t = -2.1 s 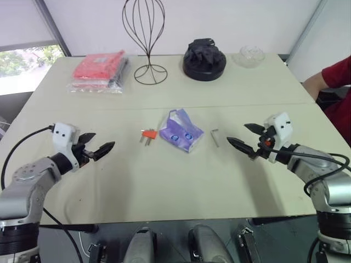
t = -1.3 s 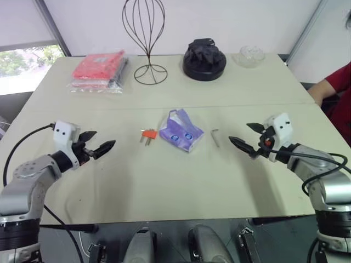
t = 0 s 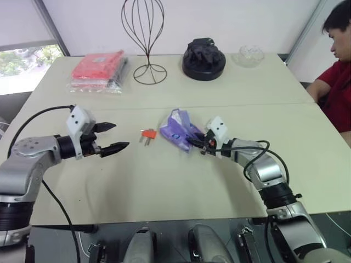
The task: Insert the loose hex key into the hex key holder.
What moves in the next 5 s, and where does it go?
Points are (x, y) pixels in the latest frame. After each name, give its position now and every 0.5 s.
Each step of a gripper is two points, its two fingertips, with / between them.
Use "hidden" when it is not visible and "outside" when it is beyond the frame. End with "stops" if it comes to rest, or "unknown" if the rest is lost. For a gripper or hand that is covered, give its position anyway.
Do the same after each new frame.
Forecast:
purple tissue pack: (180, 130) (198, 123) (266, 105) (266, 123) (265, 122) (263, 121) (261, 120) stops
orange hex key holder: (149, 135) (148, 135) (148, 135) (148, 135) (146, 136) (144, 136) (142, 136) (138, 138) (148, 132) (166, 121) (175, 110)
left gripper: (116, 125)/(129, 143) (118, 124)/(132, 142) (123, 124)/(136, 141) (123, 125)/(136, 142) (112, 127)/(125, 145) (100, 129)/(114, 147) (99, 138)/(116, 155) (99, 140)/(116, 157) (116, 131)/(131, 146) (144, 115)/(156, 128) (164, 102)/(174, 113)
right gripper: (192, 132)/(186, 139) (209, 122)/(206, 126) (271, 100)/(269, 108) (261, 111)/(259, 123) (209, 114)/(204, 130) (157, 117)/(149, 137) (154, 128)/(145, 146) (147, 132)/(140, 144) (154, 130)/(149, 133) (172, 121)/(167, 117) (181, 113)/(176, 104)

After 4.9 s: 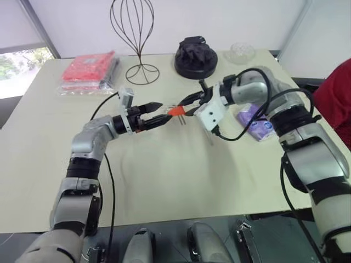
purple tissue pack: (261, 120) (261, 120) (261, 121) (261, 121) (260, 121) (262, 121) (268, 121) (269, 122) (266, 122) stops
orange hex key holder: (177, 112) (168, 105) (168, 106) (168, 102) (170, 100) (165, 99) (149, 121) (150, 128) (152, 121) (154, 113) (168, 102)
silver hex key: (208, 136) (208, 136) (208, 136) (208, 136) (208, 136) (210, 136) hidden (214, 136) (210, 101) (207, 56) (190, 48)
left gripper: (163, 104)/(173, 116) (170, 94)/(179, 105) (175, 99)/(180, 102) (171, 95)/(179, 104) (175, 96)/(180, 100) (171, 96)/(175, 99) (155, 119)/(159, 124) (156, 126)/(160, 130) (158, 119)/(162, 123) (161, 111)/(164, 115) (174, 99)/(178, 103)
right gripper: (183, 114)/(177, 106) (175, 108)/(171, 98) (174, 108)/(169, 98) (175, 105)/(171, 93) (177, 103)/(172, 92) (182, 117)/(173, 91) (205, 118)/(190, 130) (213, 121)/(202, 141) (210, 88)/(202, 100) (208, 47)/(204, 51) (190, 40)/(186, 42)

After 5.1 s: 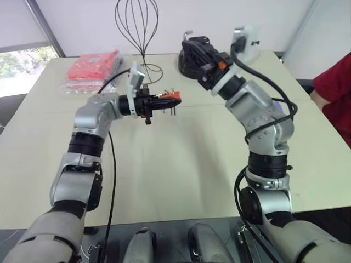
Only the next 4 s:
orange hex key holder: (171, 99) (174, 91) (176, 89) (176, 90) (176, 92) (176, 92) (165, 109) (145, 136) (138, 136)
silver hex key: (186, 48) (183, 55) (182, 62) (182, 65) (182, 69) (182, 76) (171, 108) (151, 137) (145, 138)
left gripper: (178, 97)/(182, 101) (180, 89)/(184, 93) (183, 86)/(186, 89) (183, 87)/(187, 91) (183, 89)/(187, 93) (183, 90)/(186, 93) (170, 106)/(174, 110) (146, 133)/(154, 140) (135, 134)/(147, 145)
right gripper: (186, 40)/(182, 43) (183, 45)/(179, 49) (182, 52)/(178, 55) (182, 56)/(178, 59) (182, 61)/(178, 63) (186, 67)/(179, 70) (198, 84)/(182, 92) (198, 97)/(183, 106) (196, 96)/(180, 105)

